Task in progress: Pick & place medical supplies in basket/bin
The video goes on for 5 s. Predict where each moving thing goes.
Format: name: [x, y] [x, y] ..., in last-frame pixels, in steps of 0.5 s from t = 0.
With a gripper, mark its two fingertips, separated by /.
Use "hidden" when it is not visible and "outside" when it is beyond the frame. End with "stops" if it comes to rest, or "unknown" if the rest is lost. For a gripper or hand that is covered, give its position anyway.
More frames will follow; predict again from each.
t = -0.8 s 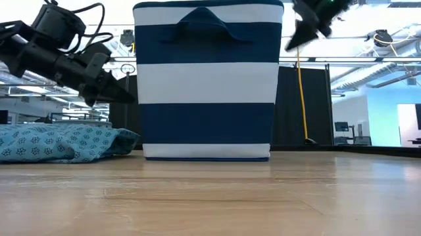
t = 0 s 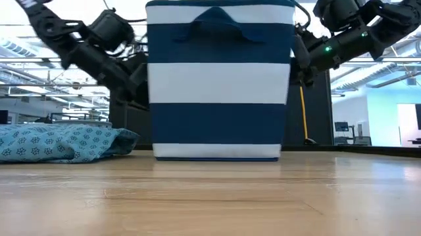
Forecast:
navy and white striped fabric bin: [219, 79] [227, 78] [236, 77] stops
robot's left gripper: [160, 109]/[161, 108] [178, 110]/[179, 109] [170, 111]/[171, 110] [145, 84]/[145, 84] [115, 59]/[115, 59] [100, 59]/[100, 59] [94, 53]/[94, 53] [102, 65]/[102, 65] [105, 77]/[105, 77] [98, 59]/[98, 59] [93, 52]/[93, 52]
robot's right gripper: [267, 73]/[267, 73] [272, 74]/[272, 74] [287, 78]/[287, 78] [308, 59]/[308, 59] [320, 35]/[320, 35] [325, 43]/[325, 43] [325, 46]/[325, 46] [325, 46]/[325, 46] [324, 46]/[324, 46] [325, 42]/[325, 42] [325, 42]/[325, 42]

